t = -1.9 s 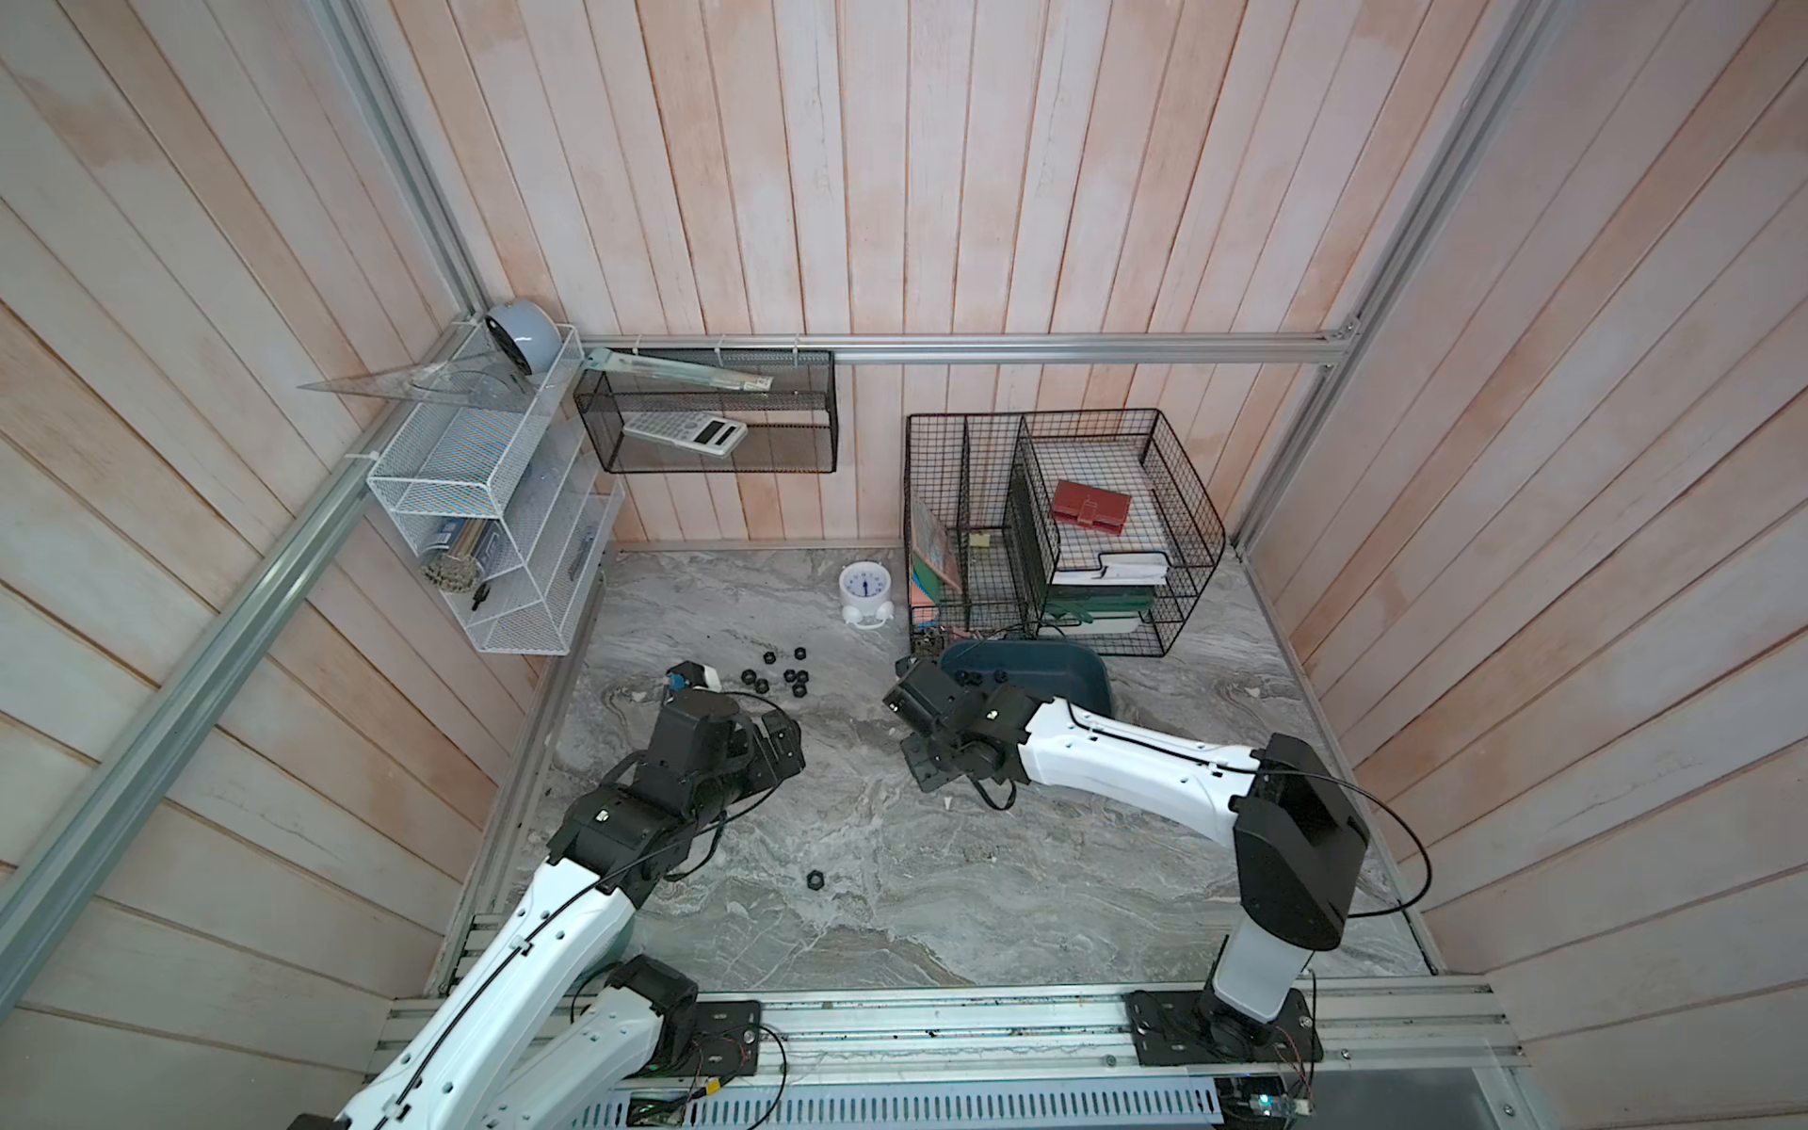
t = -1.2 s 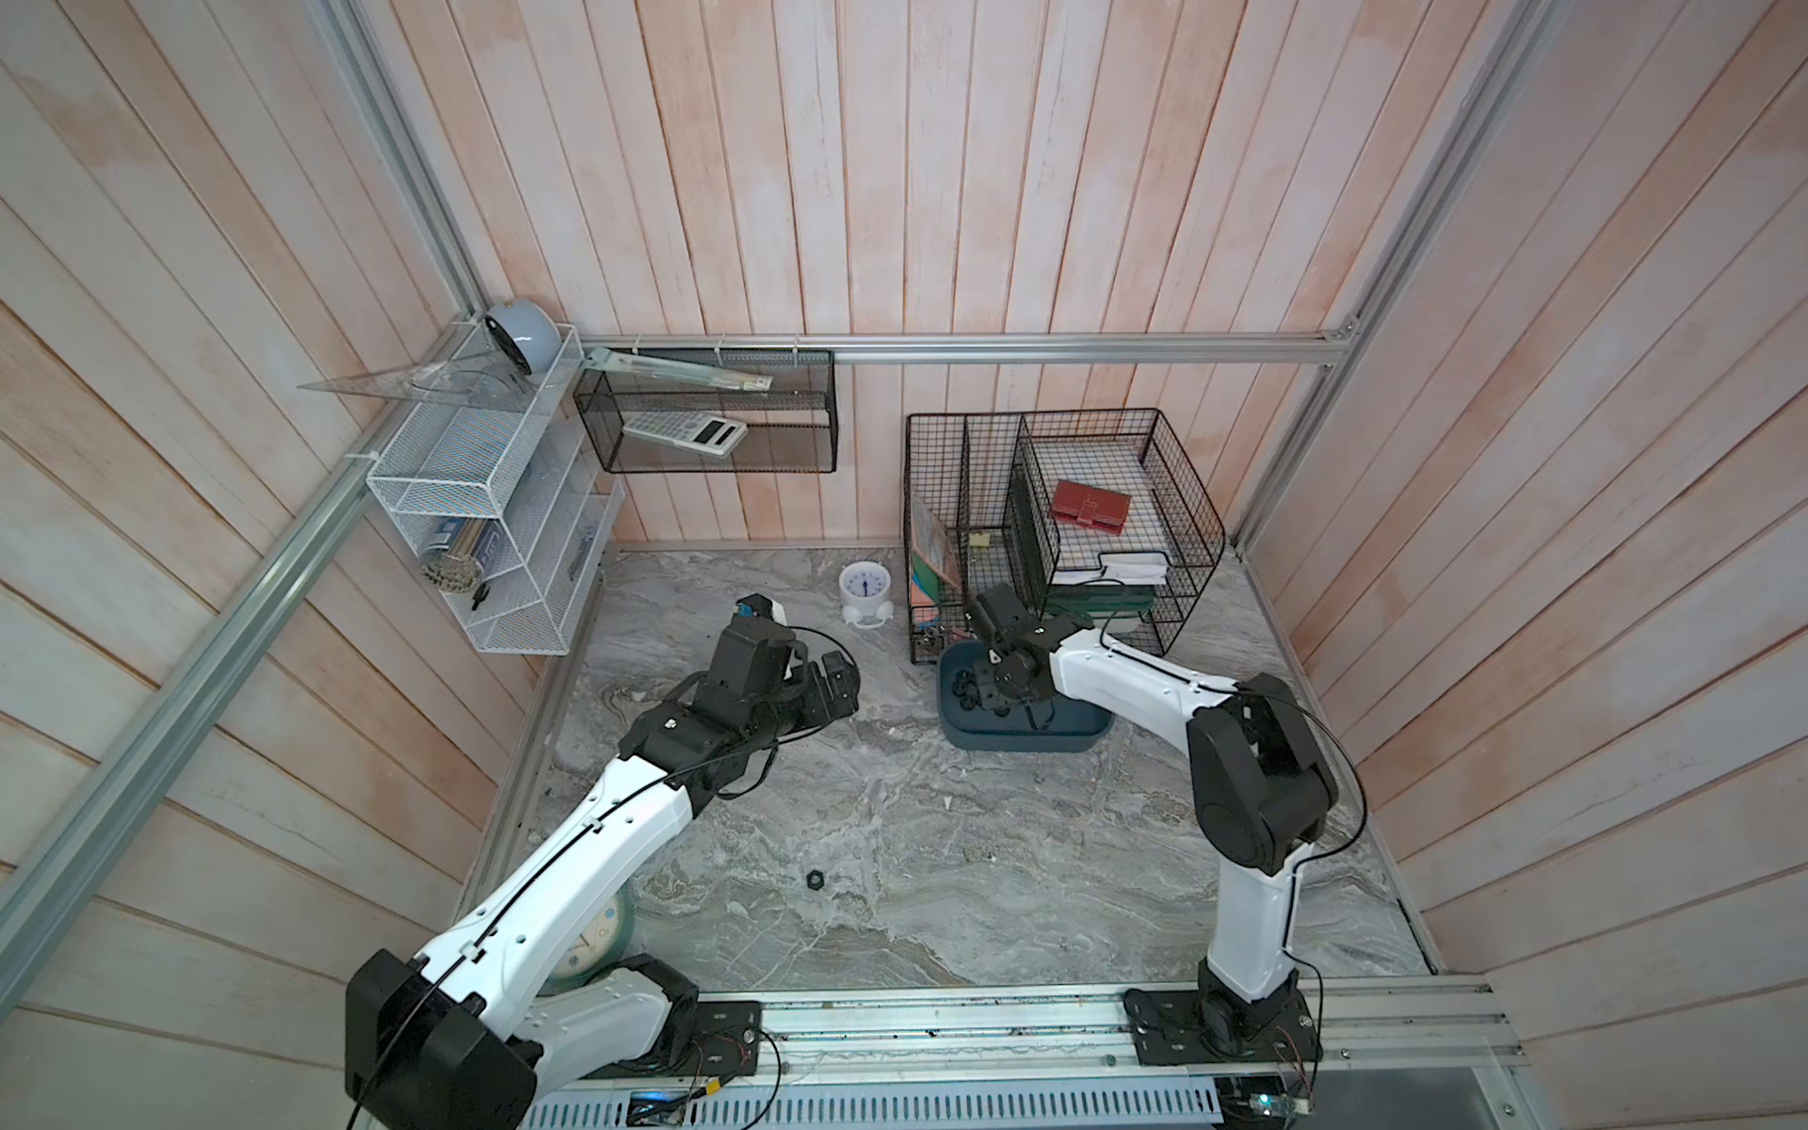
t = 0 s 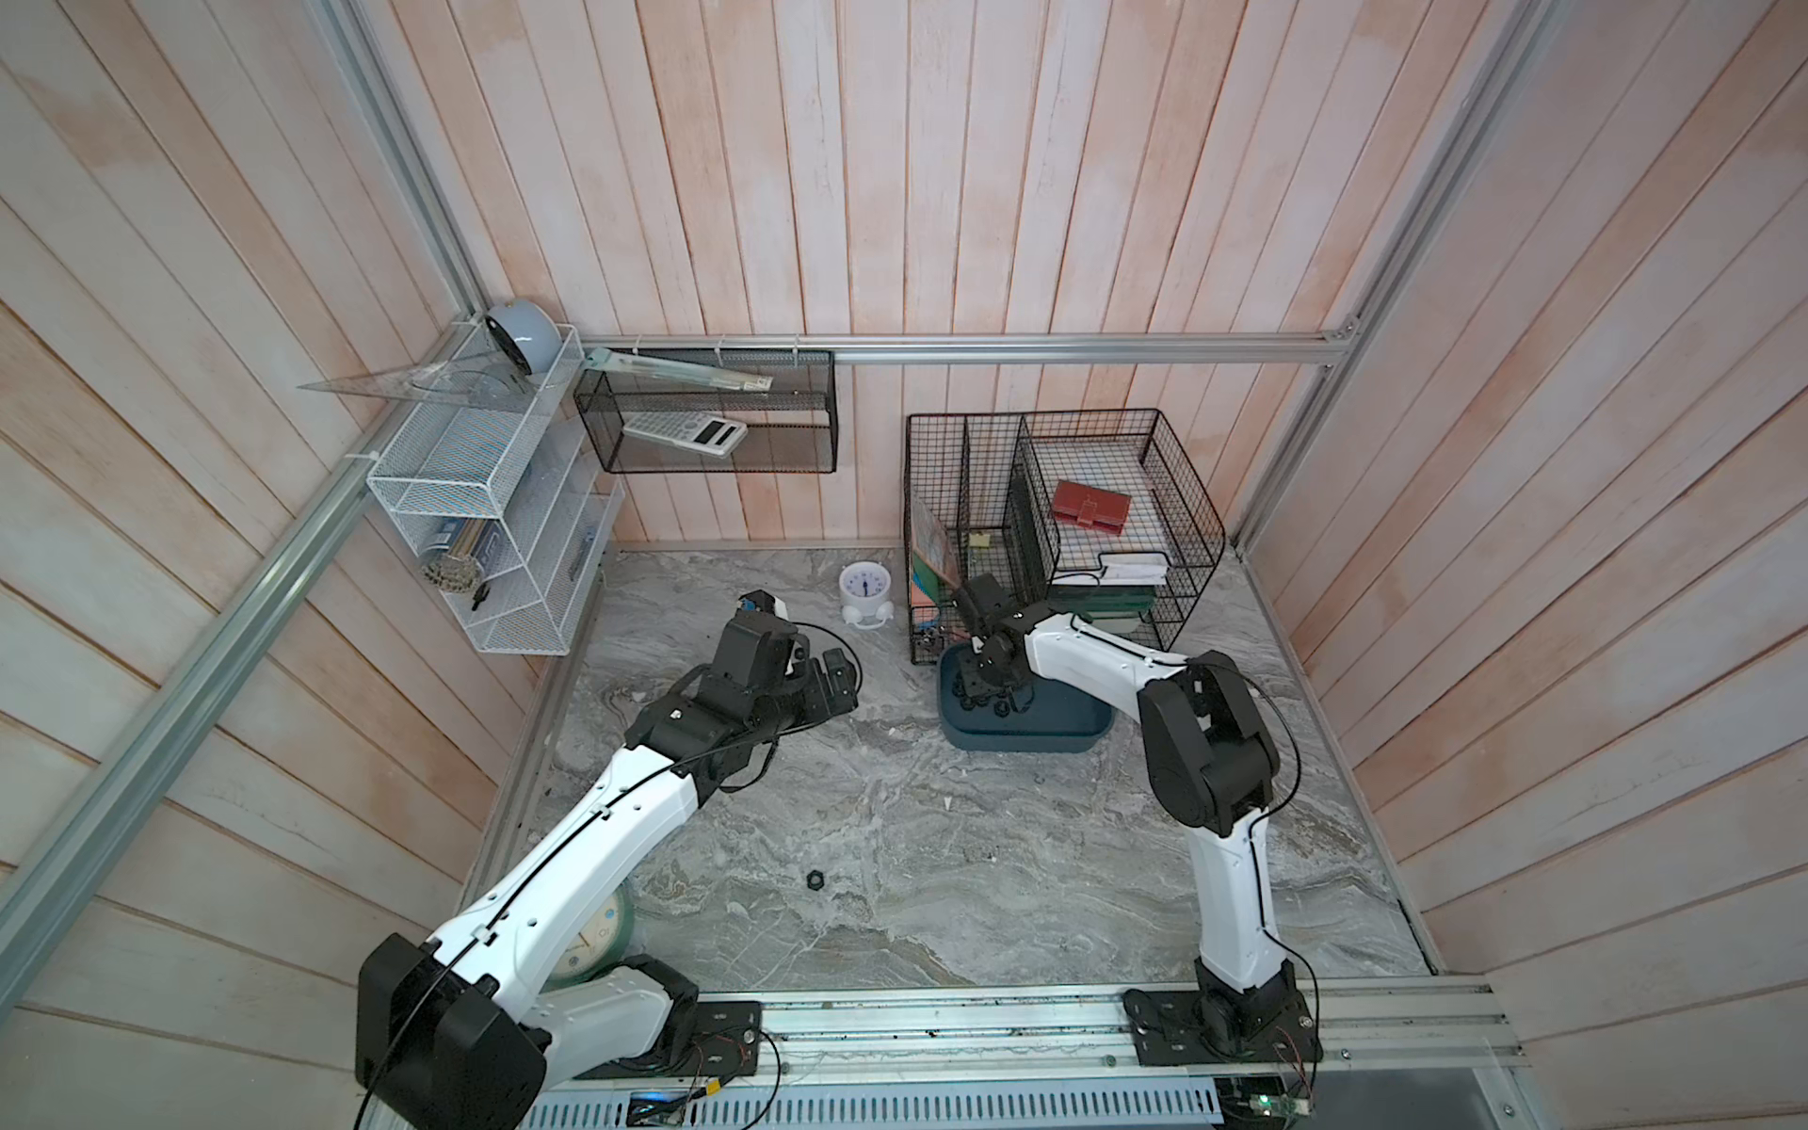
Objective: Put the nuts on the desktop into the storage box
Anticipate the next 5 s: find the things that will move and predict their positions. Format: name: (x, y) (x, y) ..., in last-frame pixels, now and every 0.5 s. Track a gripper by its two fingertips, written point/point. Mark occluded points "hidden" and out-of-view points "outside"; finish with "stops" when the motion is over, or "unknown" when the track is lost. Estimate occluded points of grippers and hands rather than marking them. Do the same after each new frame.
robot's left gripper: (785, 691)/(853, 672) (784, 690)/(853, 671) (782, 689)/(850, 670) (730, 695)/(802, 669) (675, 749)/(749, 714) (647, 793)/(721, 753) (641, 805)/(716, 765) (643, 807)/(718, 767) (649, 799)/(724, 760) (648, 798)/(723, 760) (673, 781)/(747, 746)
robot's right gripper: (979, 681)/(993, 678) (979, 685)/(1000, 681) (970, 677)/(1014, 669) (914, 716)/(977, 690) (840, 809)/(894, 759) (805, 886)/(847, 825) (805, 901)/(827, 863) (811, 887)/(828, 860) (814, 882)/(831, 856) (813, 875)/(824, 859) (850, 823)/(864, 810)

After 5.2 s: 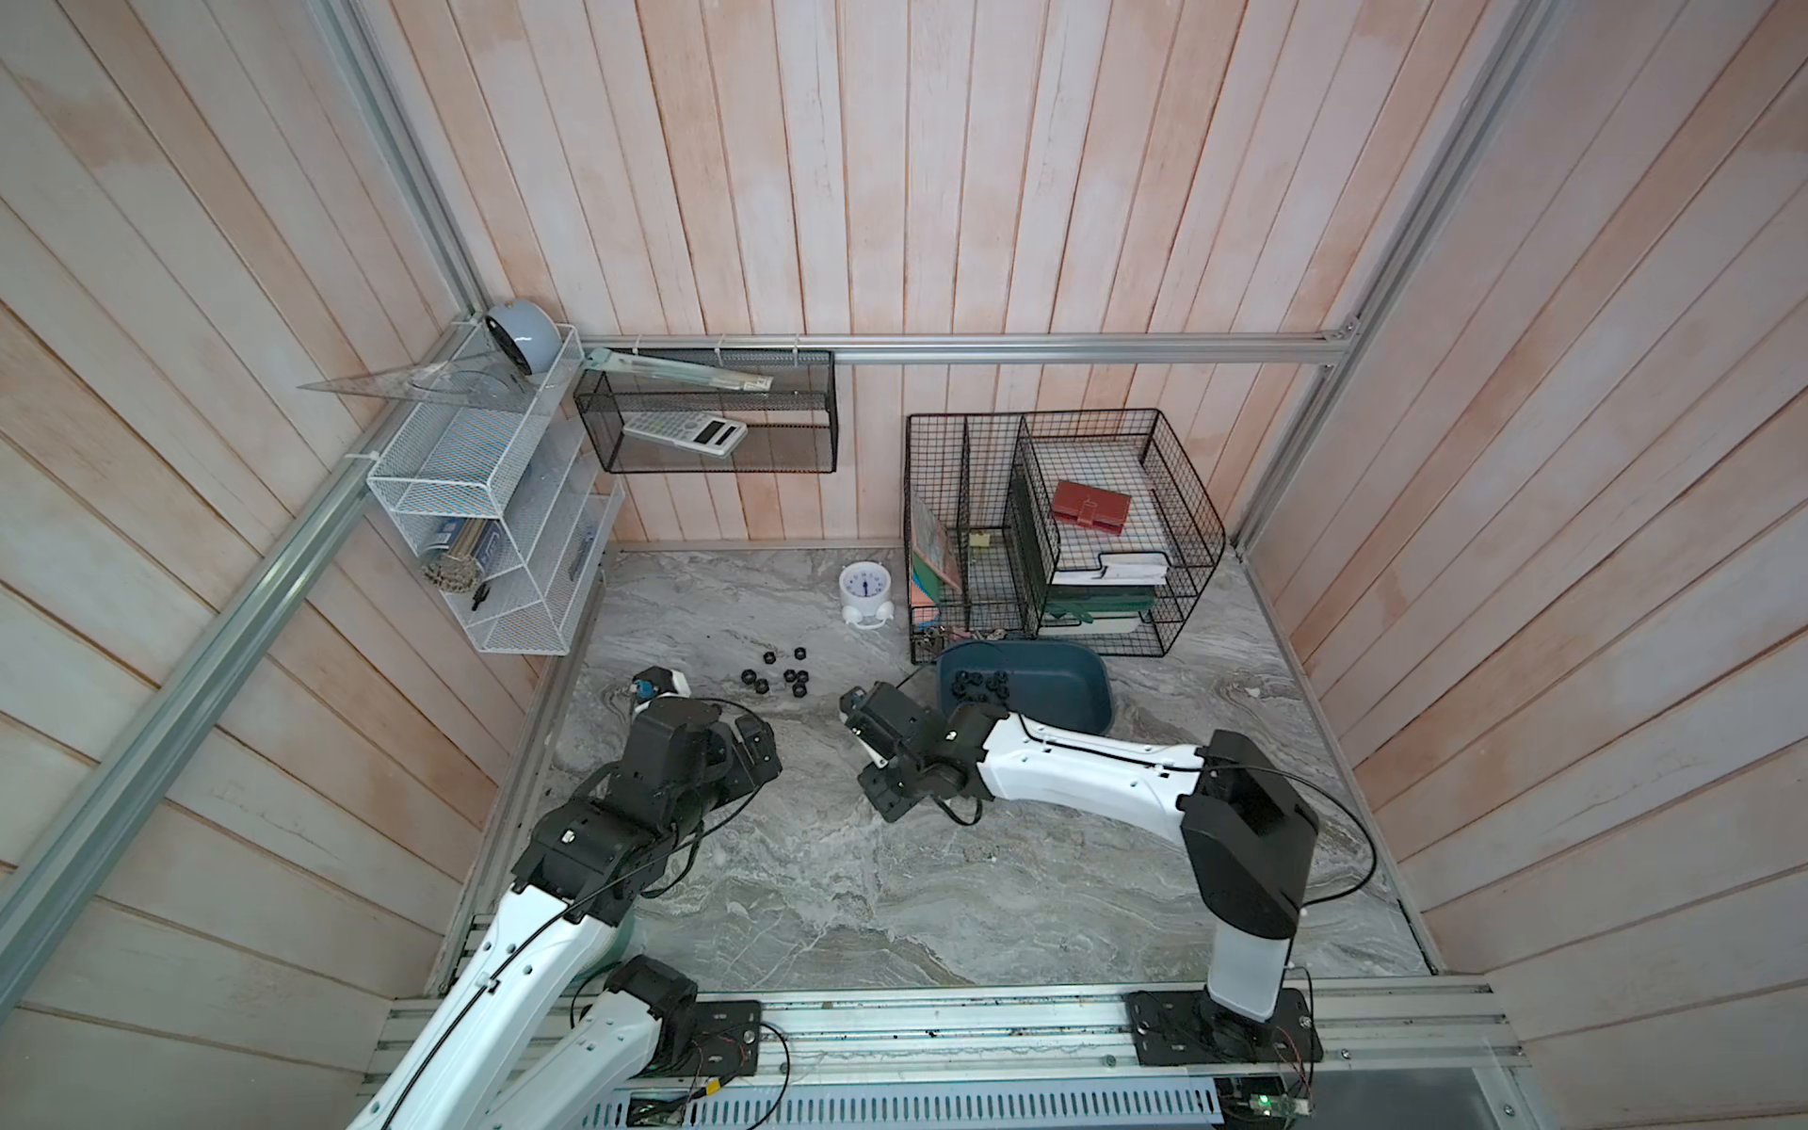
robot's left gripper: (699, 764)/(770, 731) (786, 708)/(853, 684) (815, 677)/(882, 660) (806, 667)/(873, 649) (787, 668)/(854, 648) (746, 671)/(812, 646) (687, 700)/(740, 669) (696, 731)/(725, 714) (702, 740)/(726, 726) (708, 740)/(724, 731) (721, 735)/(732, 729)
robot's right gripper: (876, 787)/(890, 776) (980, 713)/(997, 708) (1028, 696)/(1044, 694) (1009, 678)/(1025, 677) (996, 679)/(1034, 677) (964, 675)/(1028, 666) (899, 691)/(959, 673) (878, 701)/(936, 680) (880, 701)/(938, 680) (881, 701)/(939, 680) (896, 712)/(956, 692)

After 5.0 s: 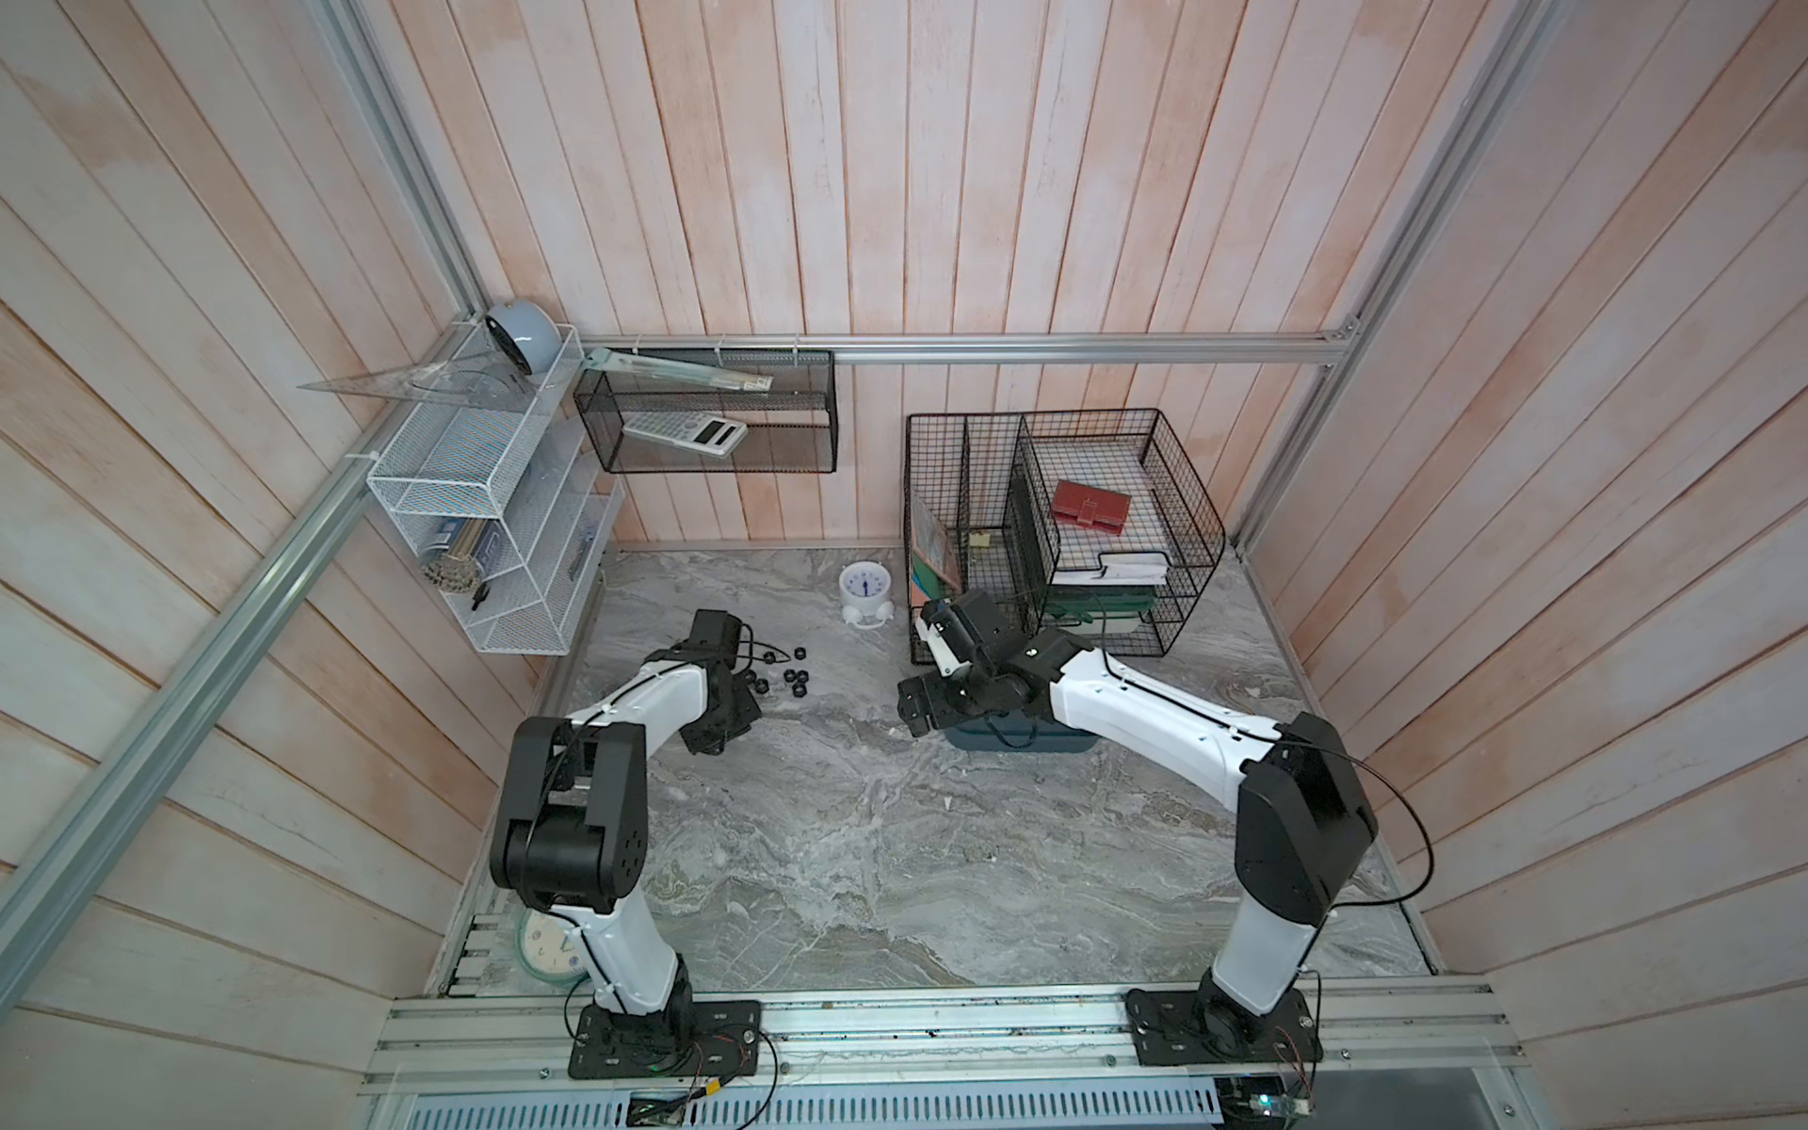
robot's left gripper: (725, 734)/(736, 728) (817, 694)/(829, 690) (928, 679)/(940, 678) (995, 685)/(1007, 685) (1019, 692)/(1030, 692) (1009, 695)/(1043, 697) (951, 646)/(1010, 640) (843, 657)/(905, 639) (734, 691)/(793, 661) (687, 700)/(743, 664) (671, 696)/(729, 659)
robot's right gripper: (899, 712)/(959, 693) (980, 714)/(1050, 706) (1064, 715)/(1139, 721) (1098, 730)/(1177, 742) (1116, 746)/(1197, 761) (1116, 750)/(1197, 764) (1075, 730)/(1151, 737) (986, 696)/(1054, 689) (903, 693)/(964, 673) (901, 690)/(960, 674) (890, 713)/(949, 701)

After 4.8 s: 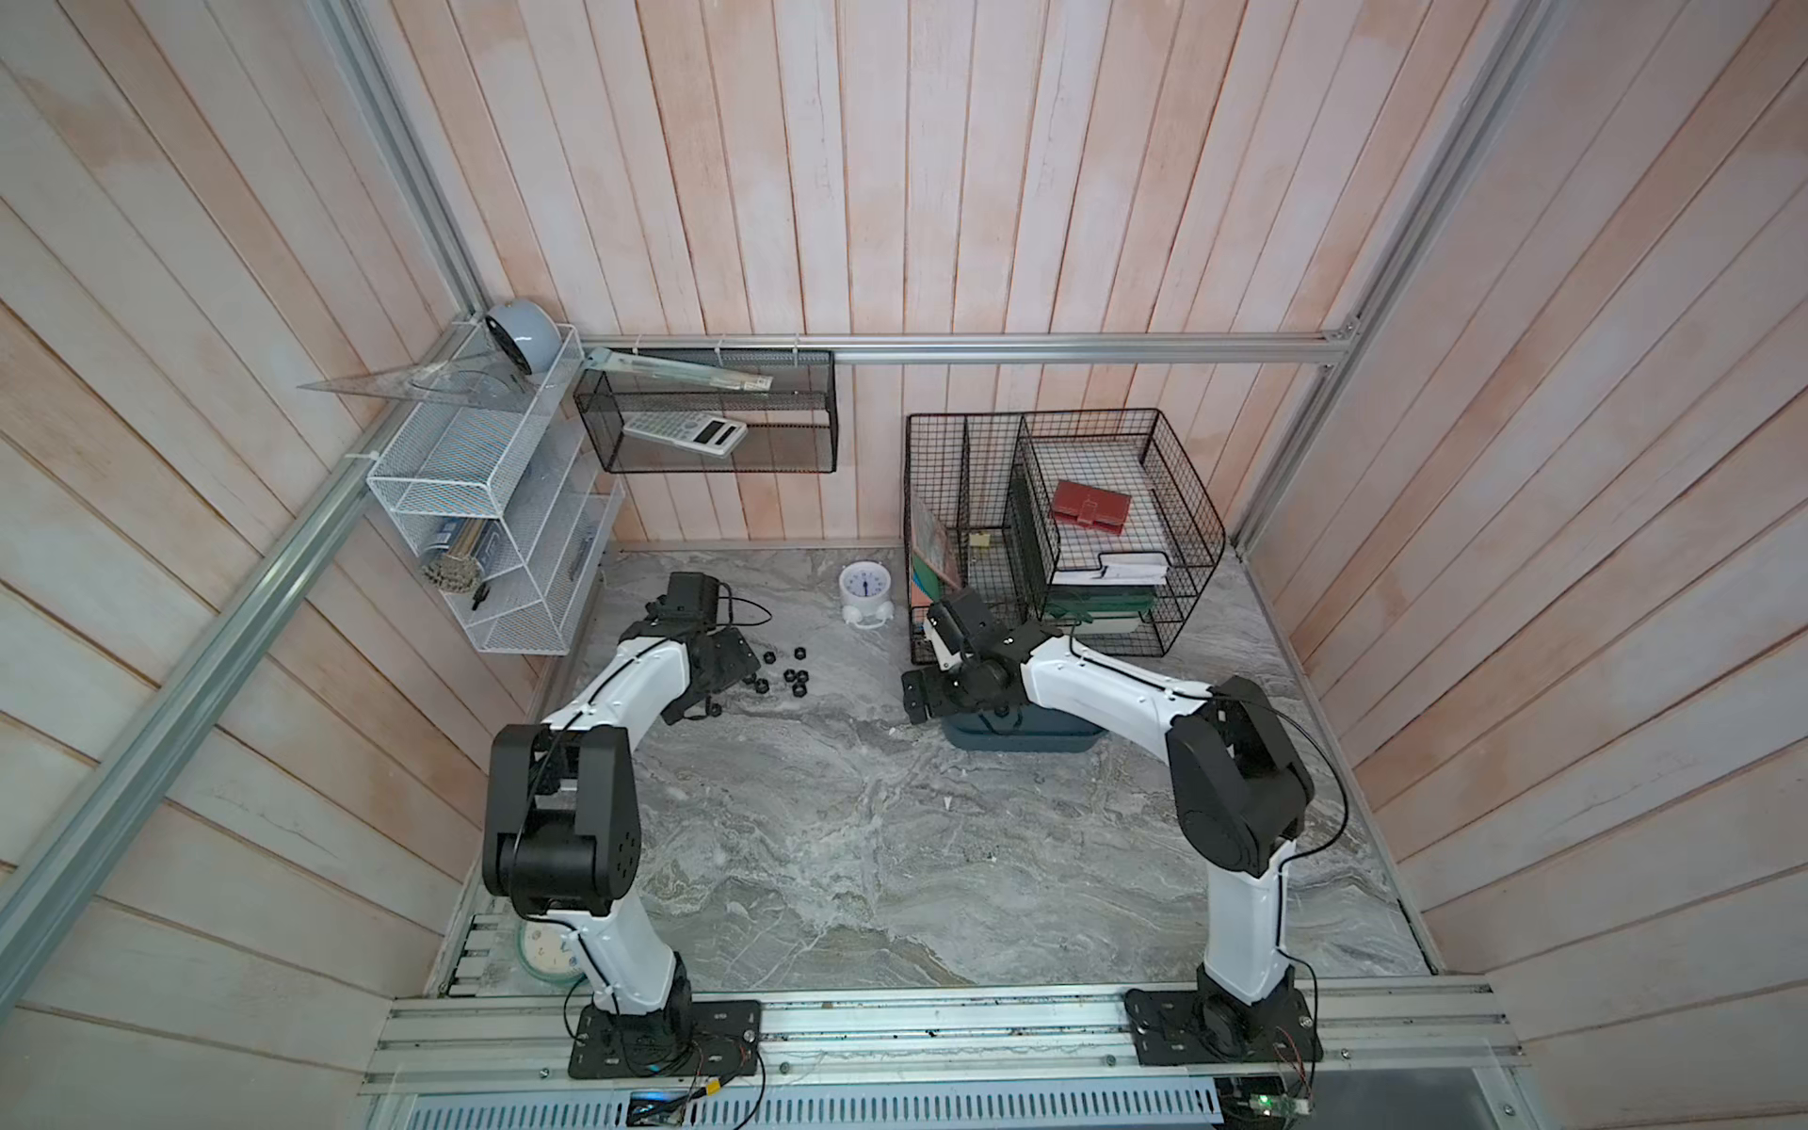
teal storage box: (1023, 695) (1006, 701) (946, 723) (937, 728) (927, 733) stops
robot's left gripper: (683, 701)/(740, 665) (653, 703)/(712, 663) (643, 718)/(704, 676) (650, 720)/(708, 680) (692, 705)/(732, 680) (702, 711)/(730, 694) (702, 711)/(723, 698) (703, 712)/(725, 698) (708, 716)/(730, 703) (711, 714)/(723, 707) (725, 702)/(737, 695)
robot's right gripper: (903, 707)/(962, 695) (863, 735)/(921, 719) (805, 782)/(863, 757) (803, 775)/(860, 748) (877, 701)/(938, 681) (896, 687)/(956, 668) (901, 687)/(961, 668) (901, 687)/(962, 668) (901, 686)/(962, 668) (901, 686)/(962, 668) (916, 688)/(979, 671)

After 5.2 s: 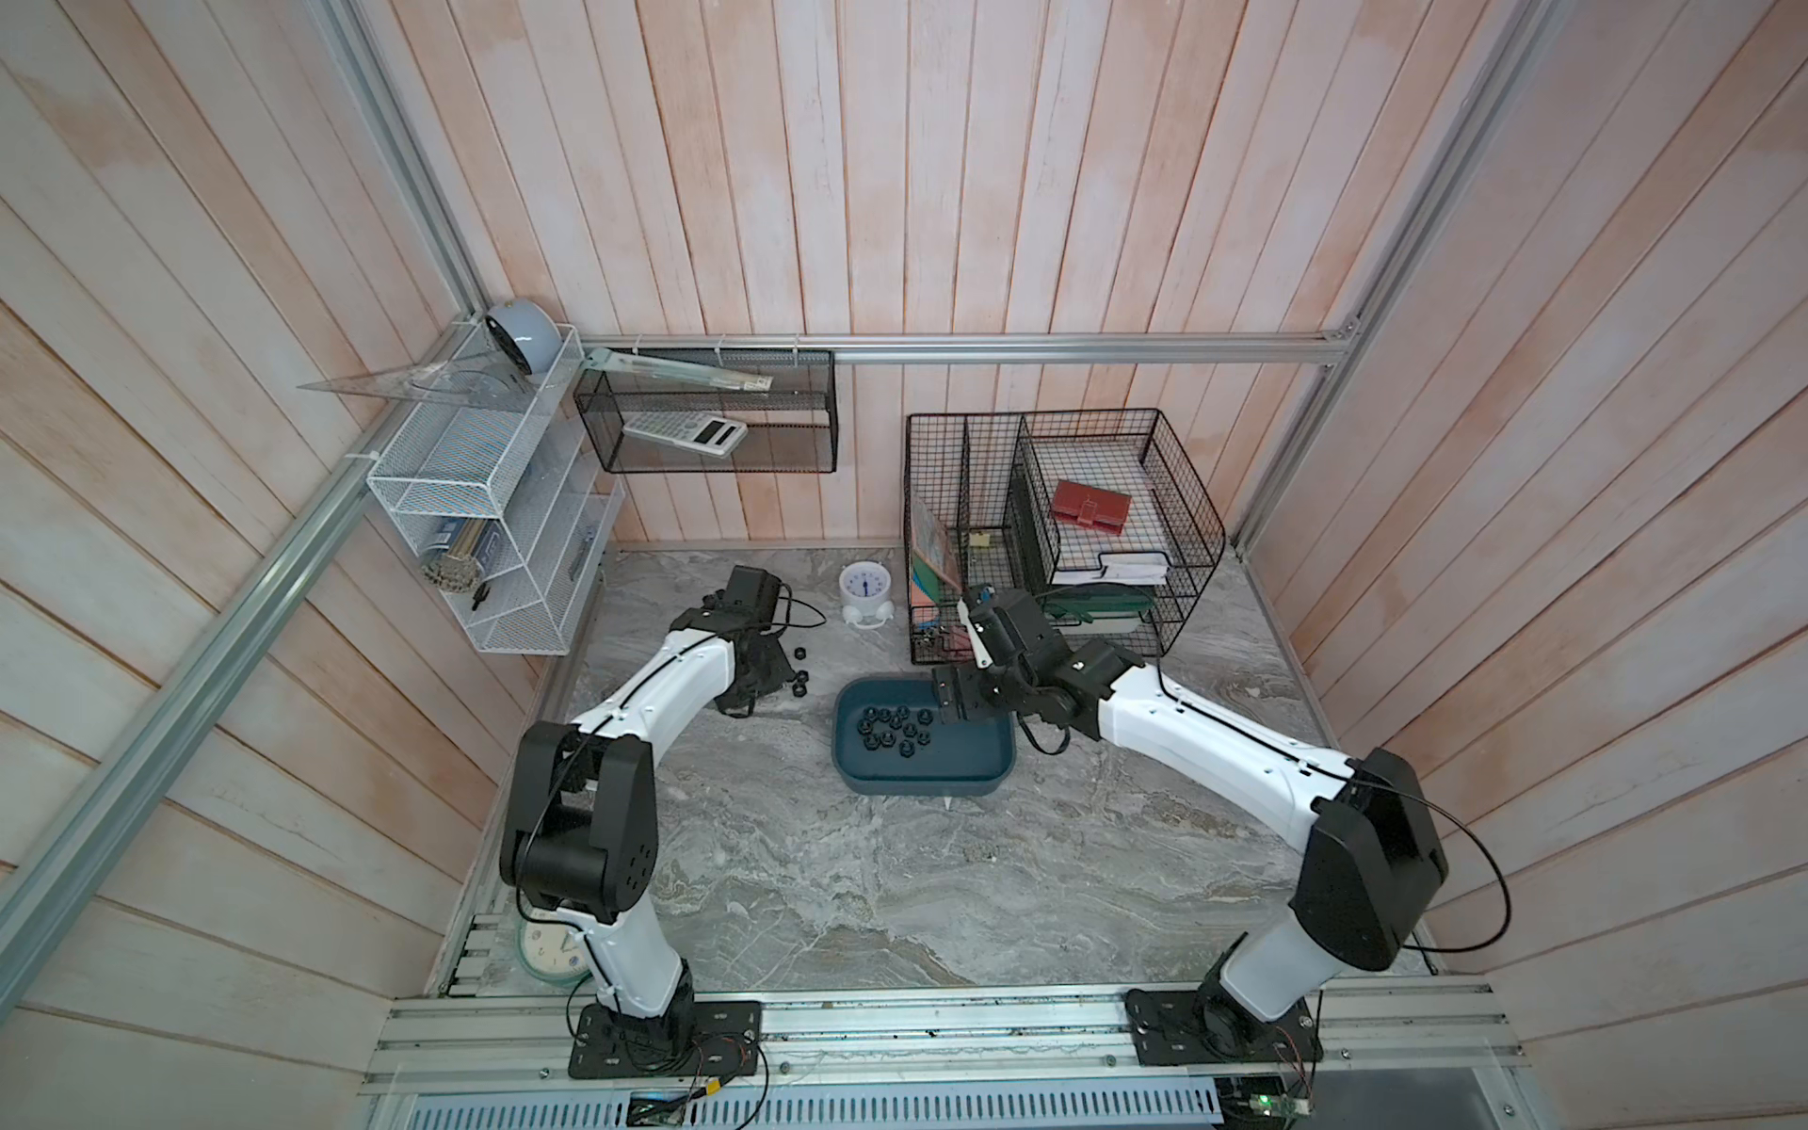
robot's left gripper: (753, 688)/(766, 682) (865, 701)/(879, 698) (927, 717)/(941, 716) (933, 723)/(949, 722) (918, 716)/(954, 713) (842, 660)/(908, 643) (766, 654)/(825, 633) (779, 643)/(810, 635) (788, 648)/(809, 642) stops
robot's right gripper: (933, 691)/(998, 675) (998, 718)/(1069, 706) (1040, 740)/(1114, 734) (1048, 746)/(1123, 743) (1033, 743)/(1106, 736) (973, 711)/(1040, 697) (927, 690)/(989, 672) stops

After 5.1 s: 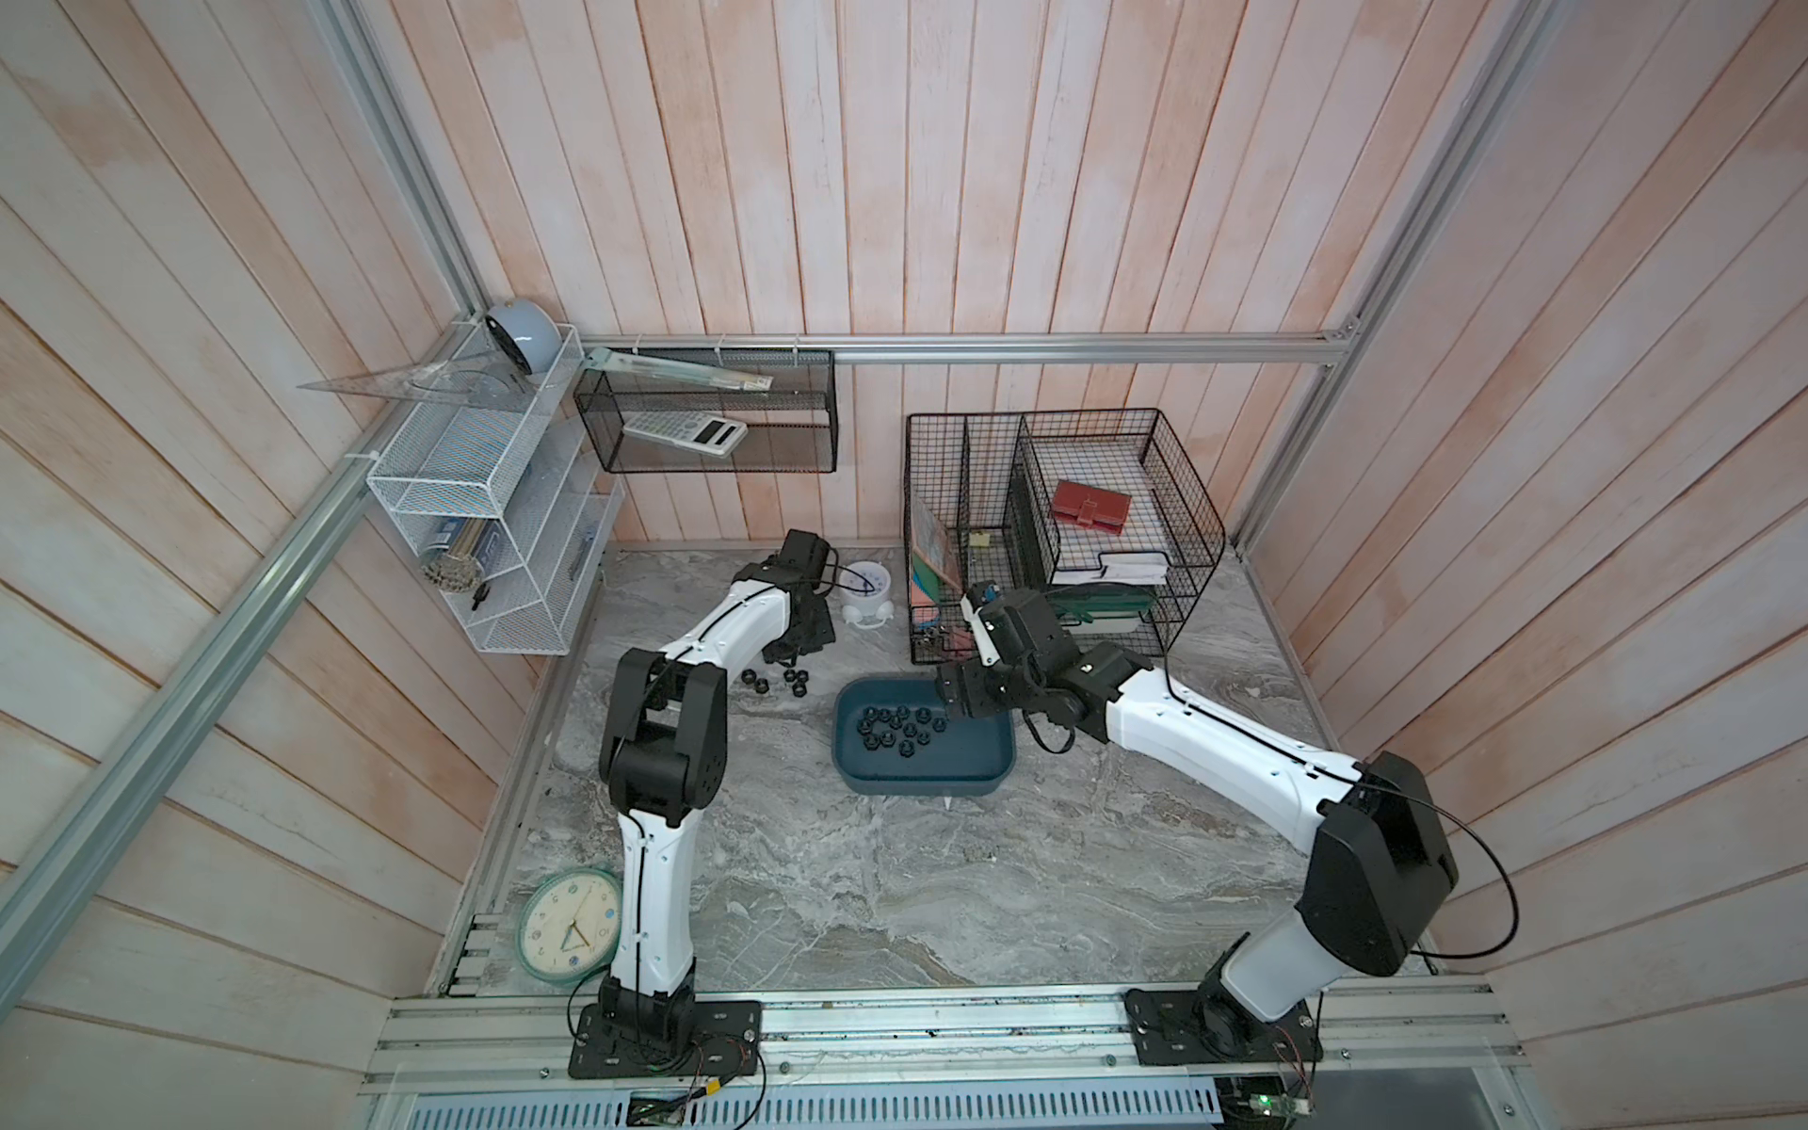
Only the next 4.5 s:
robot's left gripper: (798, 645)/(809, 642) (866, 654)/(878, 652) (933, 707)/(945, 706) (942, 733)/(954, 733) (933, 742)/(955, 742) (899, 697)/(944, 694) (811, 667)/(876, 652) (727, 670)/(780, 647) (727, 676)/(760, 659) (733, 681)/(757, 668)
robot's right gripper: (936, 686)/(1000, 669) (974, 708)/(1041, 695) (1031, 741)/(1102, 736) (1050, 753)/(1122, 752) (1046, 754)/(1119, 753) (1021, 741)/(1091, 735) (976, 716)/(1043, 706) (949, 699)/(1013, 685) stops

